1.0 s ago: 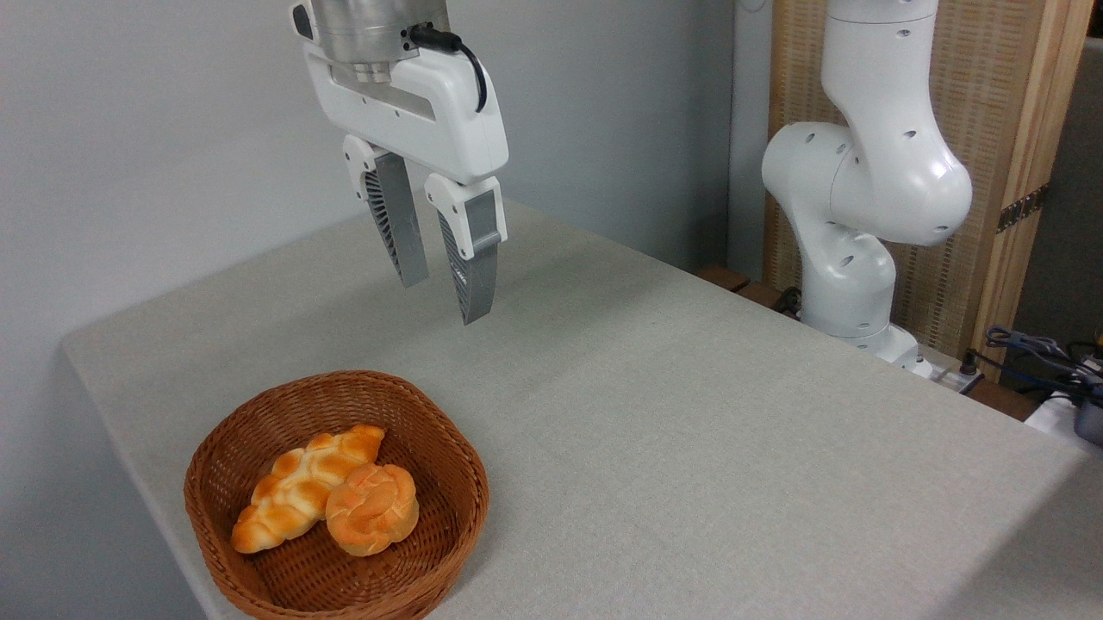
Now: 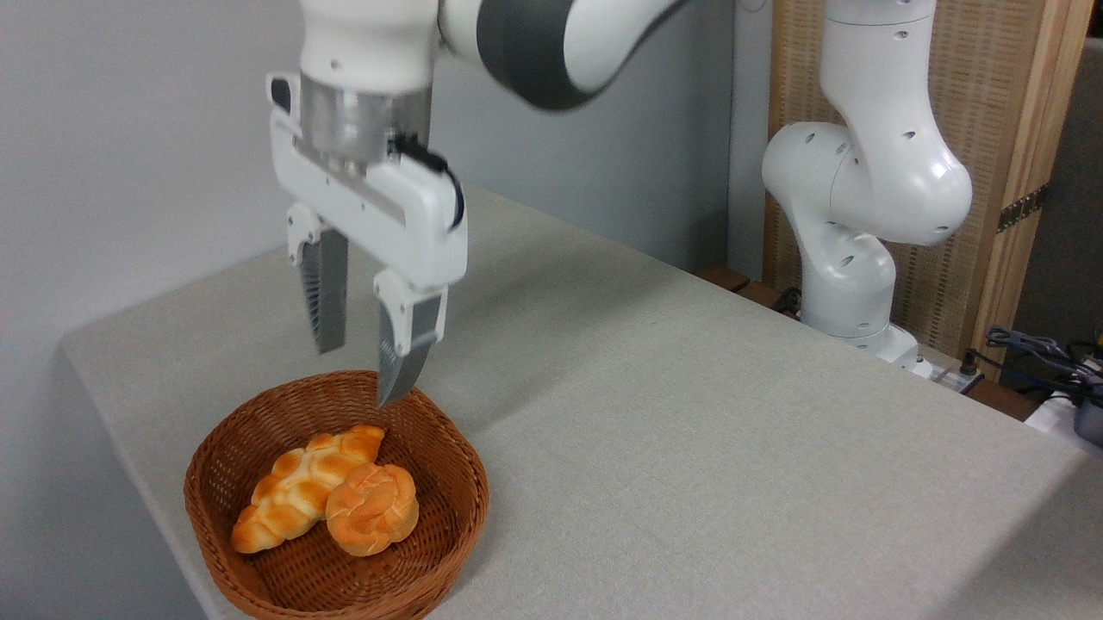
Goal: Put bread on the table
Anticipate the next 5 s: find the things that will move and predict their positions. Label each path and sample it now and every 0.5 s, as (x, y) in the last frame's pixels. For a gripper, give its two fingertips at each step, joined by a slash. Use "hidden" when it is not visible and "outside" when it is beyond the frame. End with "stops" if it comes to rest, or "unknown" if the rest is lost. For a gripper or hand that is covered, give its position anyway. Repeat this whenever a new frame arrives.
long braided bread: (305, 487) (305, 487) (305, 487) (303, 493) (305, 493) (302, 482) (321, 338) (527, 356) (527, 370) stops
robot gripper: (329, 350)/(389, 405) (304, 388)/(362, 444) (284, 425)/(340, 482) (291, 453)/(338, 499) (300, 462)/(331, 493) (296, 448)/(322, 470) (319, 303)/(345, 324) (515, 327)/(536, 346) (514, 344)/(534, 365) (505, 333)/(540, 372) (456, 303)/(498, 345)

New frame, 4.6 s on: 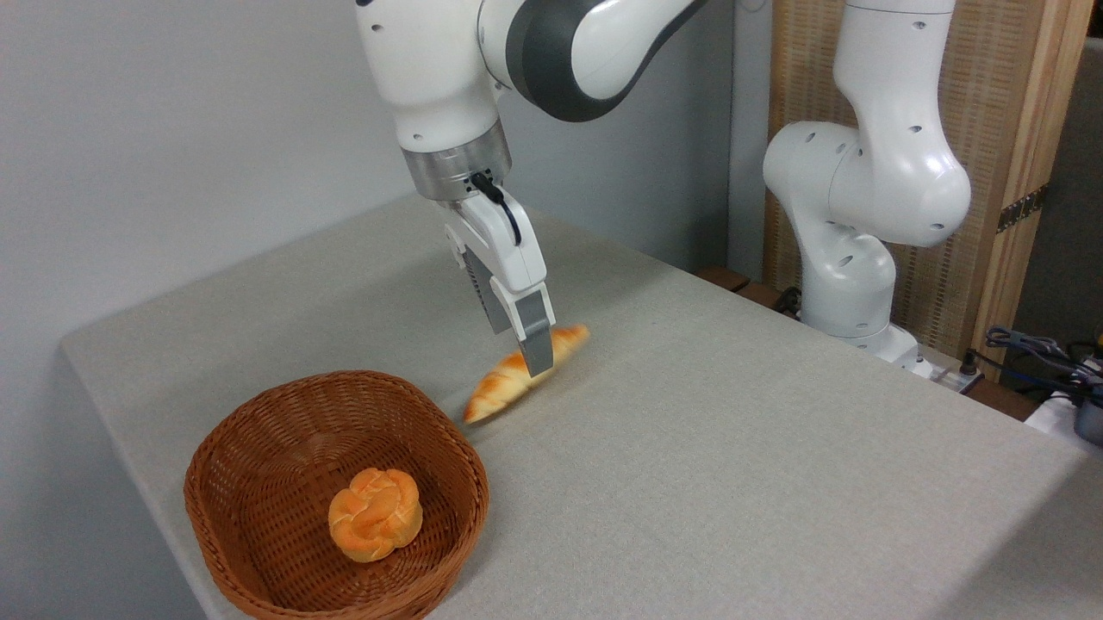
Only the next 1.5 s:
long braided bread: (524, 372) (530, 380) (536, 388) (538, 389)
robot gripper: (503, 331)/(541, 374) (444, 296)/(487, 338) (384, 262)/(433, 302) (384, 264)/(439, 304)

